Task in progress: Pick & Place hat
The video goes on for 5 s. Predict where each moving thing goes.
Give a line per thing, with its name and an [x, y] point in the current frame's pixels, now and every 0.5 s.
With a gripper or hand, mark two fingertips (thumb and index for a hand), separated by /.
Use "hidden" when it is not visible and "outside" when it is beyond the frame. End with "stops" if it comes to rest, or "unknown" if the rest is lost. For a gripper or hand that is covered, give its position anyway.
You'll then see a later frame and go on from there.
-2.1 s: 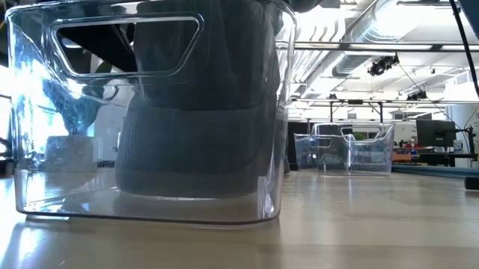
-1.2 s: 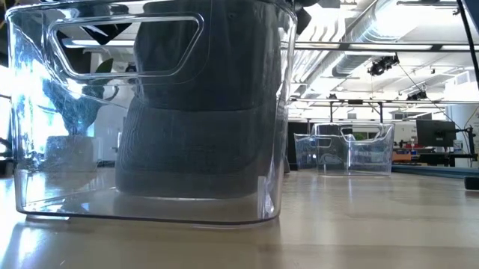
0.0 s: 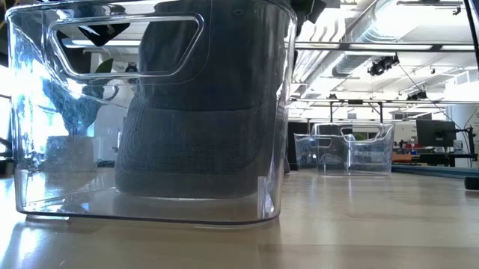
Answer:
dark green baseball cap: [473, 183] [473, 183] [473, 183] [473, 183] [472, 183] [469, 184] [443, 91] [421, 93] [412, 88] [409, 73] [411, 34]
robot's left gripper: [108, 30]/[107, 29] [103, 13]/[102, 12] outside outside outside outside outside outside [382, 22]/outside [404, 16]/outside outside
robot's right gripper: [267, 5]/[266, 5] [272, 33]/[272, 33] outside/[469, 2] outside outside outside outside [430, 2]/[429, 4] [424, 1]/[423, 3] outside outside

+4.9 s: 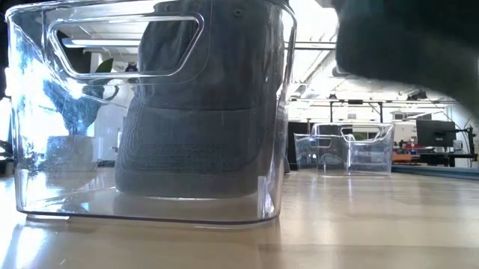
dark green baseball cap: [412, 41] [421, 11] [446, 4] hidden hidden hidden hidden [355, 2] hidden hidden hidden

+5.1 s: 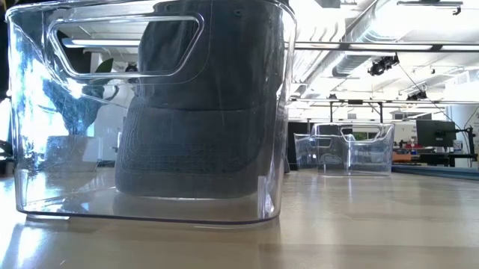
dark green baseball cap: hidden hidden hidden hidden [394, 15] [362, 45] [330, 79] [326, 107] [327, 126] stops
robot's left gripper: outside outside outside outside outside [260, 7]/outside [258, 15]/[254, 3] [260, 12]/[256, 0] [285, 27]/[285, 20] [306, 61]/[308, 55] [318, 75]/[326, 69]
robot's right gripper: outside outside outside outside outside outside [316, 48]/[315, 49] [322, 86]/[322, 86] [324, 105]/[324, 105] [330, 102]/[325, 102] [340, 93]/[334, 96]

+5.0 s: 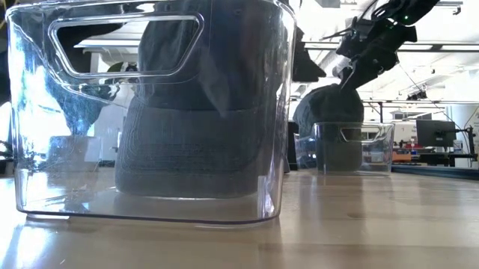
dark green baseball cap: [331, 127] [334, 126] [333, 125] [332, 126] [331, 128] [331, 131] [330, 134] [330, 135] [330, 136] [337, 132] [347, 126]
human hand: outside outside outside outside outside outside outside [412, 69]/[389, 79] [378, 85]/[364, 92] outside outside
robot's left gripper: [318, 75]/[326, 69] [323, 94]/[331, 90] [326, 92]/[329, 89] [320, 85]/[320, 85] [316, 91]/[320, 87] [307, 95]/[315, 92] [296, 88]/[304, 85] [302, 82]/[308, 78] [329, 98]/[334, 93] [333, 101]/[341, 99] [319, 68]/[325, 65]
robot's right gripper: [340, 93]/[334, 96] [338, 88]/[332, 92] [348, 94]/[342, 97] [355, 103]/[353, 103] [341, 107]/[341, 106] [353, 109]/[353, 108] [347, 89]/[352, 95] [318, 91]/[324, 97] [328, 120]/[329, 122] [338, 107]/[338, 107] [336, 94]/[336, 94]

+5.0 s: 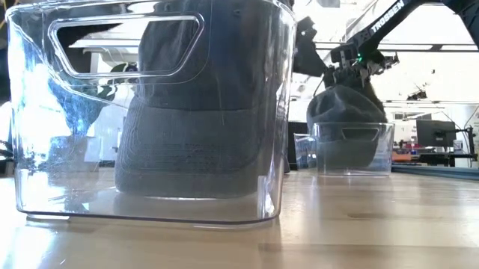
dark green baseball cap: [347, 126] [347, 128] [347, 129] [349, 129] [347, 128] [344, 128] [342, 118] [340, 107] [338, 98] [327, 102] [316, 102]
clear plastic bin: [346, 149] [346, 149] [346, 149] [346, 149] [346, 149] [346, 149] [346, 149] [346, 149] [345, 149] [333, 149] [326, 149]
robot's left gripper: [321, 71]/[327, 68] [315, 81]/[321, 78] [327, 88]/[337, 87] [333, 98]/[338, 95] [328, 88]/[329, 88] [320, 97]/[321, 97] [322, 74]/[322, 66] [322, 71]/[320, 61] [315, 62]/[314, 59] [308, 68]/[308, 67] [311, 68]/[312, 67]
robot's right gripper: [336, 94]/[336, 94] [335, 94]/[335, 94] [336, 87]/[336, 87] [342, 85]/[342, 85] [355, 66]/[354, 74] [352, 100]/[350, 103] [341, 74]/[341, 74] [344, 57]/[343, 58] [348, 51]/[348, 52] [343, 74]/[342, 86] [327, 65]/[330, 76]

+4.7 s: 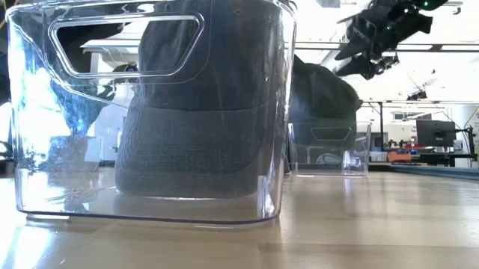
dark green baseball cap: [320, 105] [311, 100] [320, 105] [323, 112] [322, 126] [321, 131] [321, 134] stops
robot's left gripper: [311, 68]/[311, 66] [314, 67]/[314, 65] [313, 71]/[314, 69] [308, 78]/[310, 74] [295, 79]/[299, 76] [289, 86]/[293, 81] [277, 72]/[281, 66] [228, 92]/[232, 85] [246, 121]/[249, 117] [249, 138]/[251, 137] [245, 147]/[246, 147]
robot's right gripper: [335, 59]/[335, 73] [316, 69]/[317, 77] [323, 75]/[321, 79] [326, 79]/[326, 79] [326, 98]/[326, 98] [323, 112]/[323, 112] [325, 84]/[331, 88] [315, 56]/[319, 67] [320, 57]/[325, 70] [317, 47]/[323, 63] [305, 33]/[312, 50]

